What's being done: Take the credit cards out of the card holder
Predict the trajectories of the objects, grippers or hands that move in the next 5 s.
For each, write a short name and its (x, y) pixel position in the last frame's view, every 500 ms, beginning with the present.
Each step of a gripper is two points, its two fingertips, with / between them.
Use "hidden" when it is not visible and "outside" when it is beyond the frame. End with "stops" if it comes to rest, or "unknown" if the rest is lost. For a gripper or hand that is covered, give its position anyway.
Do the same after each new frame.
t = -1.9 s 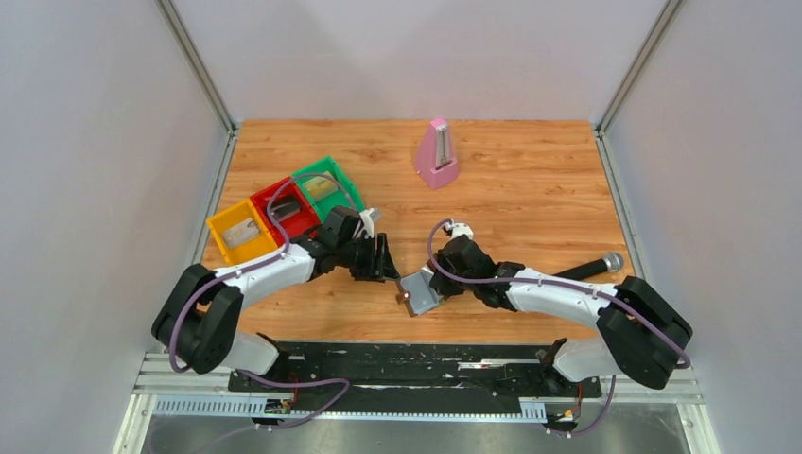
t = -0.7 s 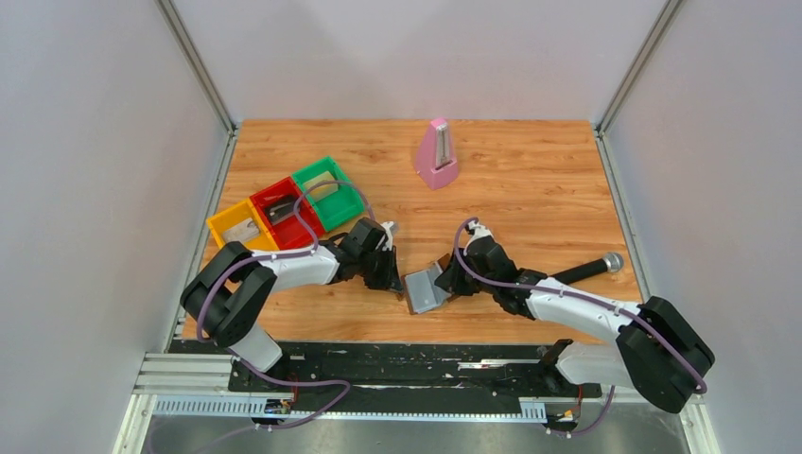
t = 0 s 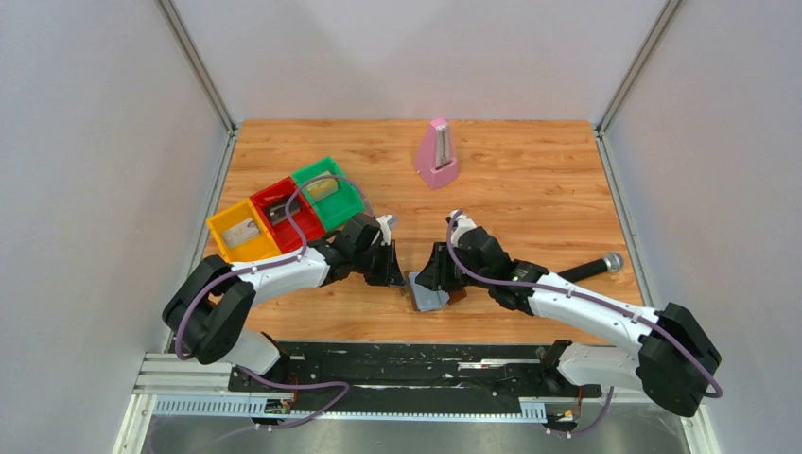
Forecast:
robot's right gripper: (418, 279)/(425, 278) (415, 291)/(429, 290) (416, 292)/(431, 290) (415, 292)/(432, 290) (423, 289)/(435, 287) (415, 291)/(432, 289) (418, 291)/(432, 289) (432, 286)/(445, 285) (448, 283)/(460, 282) (425, 270)/(437, 269) (417, 283)/(432, 280)

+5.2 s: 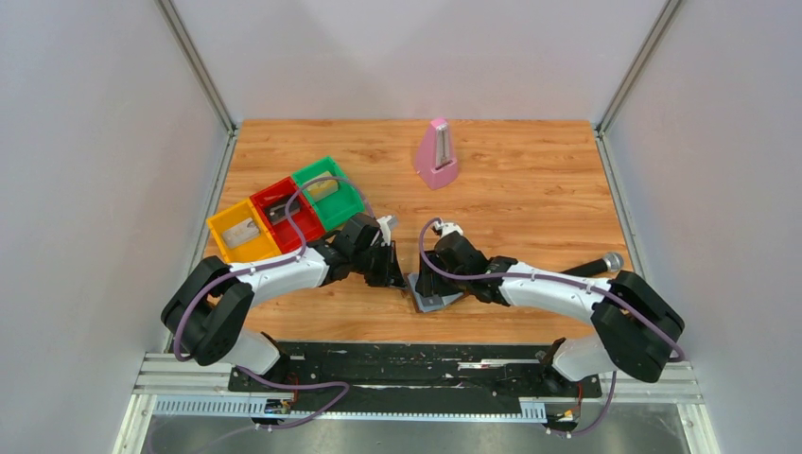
brown card holder with grey sleeves: (436, 290) (436, 290) (436, 290) (435, 290) (435, 289) (434, 288) (433, 287) (429, 286) (422, 284) stops
robot's left gripper: (407, 287)/(407, 287) (407, 287)/(407, 287) (406, 287)/(406, 287) (406, 288)/(406, 288) (406, 288)/(406, 288) (406, 288)/(406, 288) (403, 289)/(403, 289) (398, 280)/(399, 280) (389, 276)/(396, 276) (405, 268)/(412, 268) (412, 274)/(419, 273)
robot's right gripper: (418, 287)/(433, 285) (417, 289)/(433, 286) (424, 287)/(438, 284) (420, 290)/(435, 287) (419, 293)/(432, 290) (425, 289)/(438, 287) (430, 285)/(442, 283) (440, 285)/(451, 284) (447, 285)/(457, 283) (432, 267)/(438, 266) (424, 274)/(430, 273)

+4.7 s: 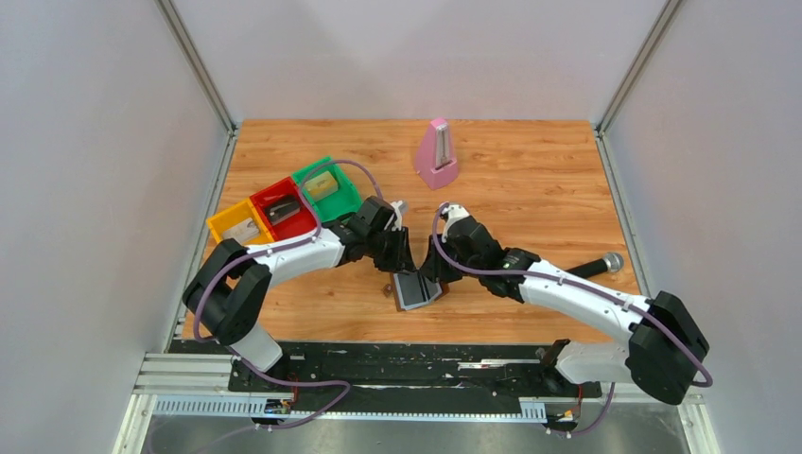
robot's right gripper: (422, 270)/(428, 269) (436, 278)/(441, 277) stops

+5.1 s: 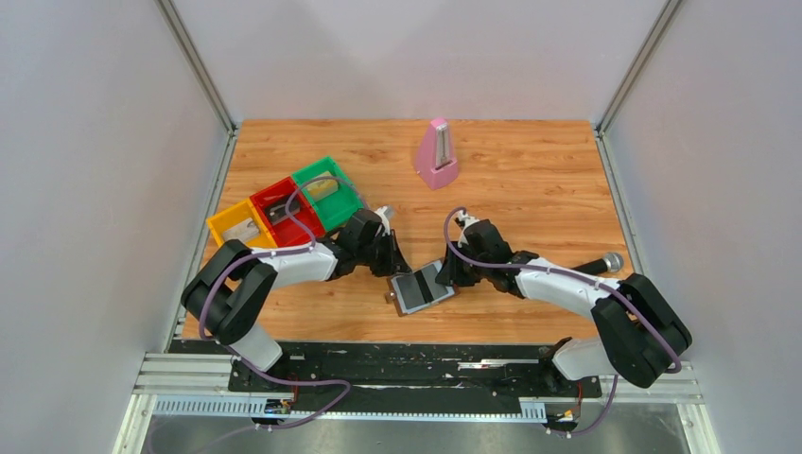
black credit card: (429, 283) (429, 284) (429, 285) (430, 286) (429, 286) (429, 286) (427, 287) (423, 285) (417, 283) (404, 281) (399, 266)
robot's left gripper: (412, 272)/(412, 272) (410, 275)/(417, 273) (412, 273)/(421, 271) (414, 272)/(423, 270) (414, 272)/(424, 270) (415, 272)/(424, 270) (419, 275)/(421, 274) (416, 275)/(416, 275) (403, 273)/(403, 273) (390, 270)/(390, 270) (388, 255)/(388, 255)
robot's right gripper: (437, 279)/(441, 279) (435, 277)/(439, 277) (434, 278)/(438, 278) (434, 277)/(438, 277) (438, 277)/(443, 277) (437, 277)/(441, 277) (437, 277)/(441, 277) (438, 276)/(442, 276) (445, 274)/(449, 275) (446, 252)/(452, 251) (418, 271)/(426, 257)

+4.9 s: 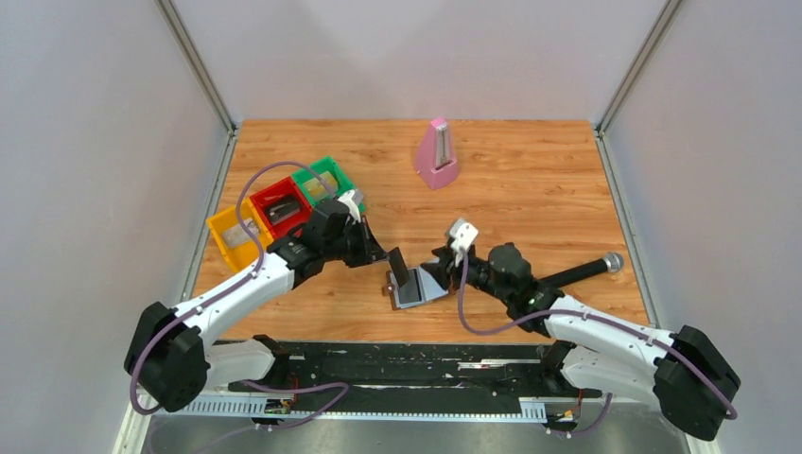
black credit card: (399, 267) (402, 262) (405, 256) (406, 265) (413, 276) (418, 272) (421, 270) (422, 257) (425, 246) (425, 249) (425, 259)
robot's left gripper: (388, 256)/(388, 256) (387, 251)/(387, 251) (392, 250)/(392, 250) (385, 254)/(396, 248) (377, 253)/(391, 250) (380, 257)/(394, 259) (391, 259)/(402, 263) (397, 263)/(408, 265) (407, 247)/(412, 246) (409, 242)/(411, 242) (414, 246)/(416, 246)
robot's right gripper: (422, 263)/(430, 252) (402, 289)/(410, 268) (402, 279)/(409, 263) (412, 268)/(412, 268) (420, 267)/(420, 267) (428, 259)/(428, 259) (430, 271)/(430, 271) (433, 253)/(433, 253) (436, 247)/(436, 247) (432, 258)/(432, 258) (425, 272)/(426, 272)

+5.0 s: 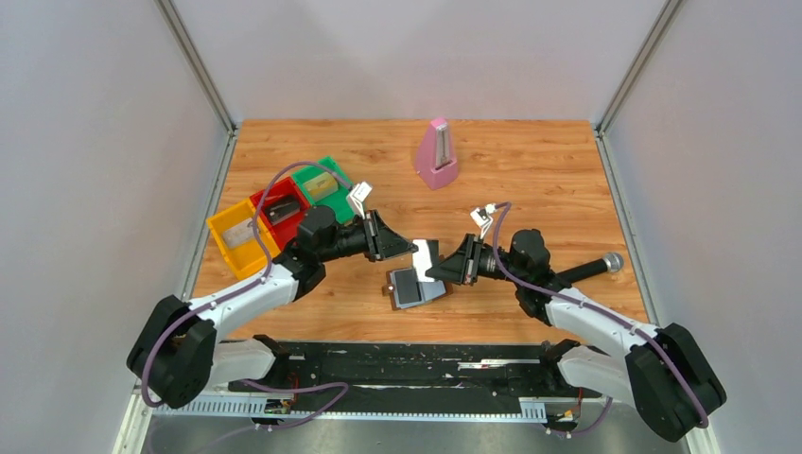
black credit card: (425, 260) (427, 262) (426, 252) (425, 239) (425, 229) (425, 225) (395, 212) (320, 194) (284, 205) stops
robot's left gripper: (414, 247)/(417, 247) (421, 249)/(421, 249) (421, 259)/(421, 259) (398, 244)/(405, 247) (399, 236)/(405, 235) (406, 229)/(407, 228) (382, 216)/(382, 216) (295, 194)/(295, 194) (268, 200)/(268, 200) stops
robot's right gripper: (425, 272)/(425, 272) (422, 269)/(424, 269) (426, 257)/(427, 257) (427, 239)/(427, 239) (437, 210)/(437, 210) (435, 210)/(435, 210) (434, 216)/(438, 221) (441, 234)/(453, 235) (444, 241)/(457, 239) stops

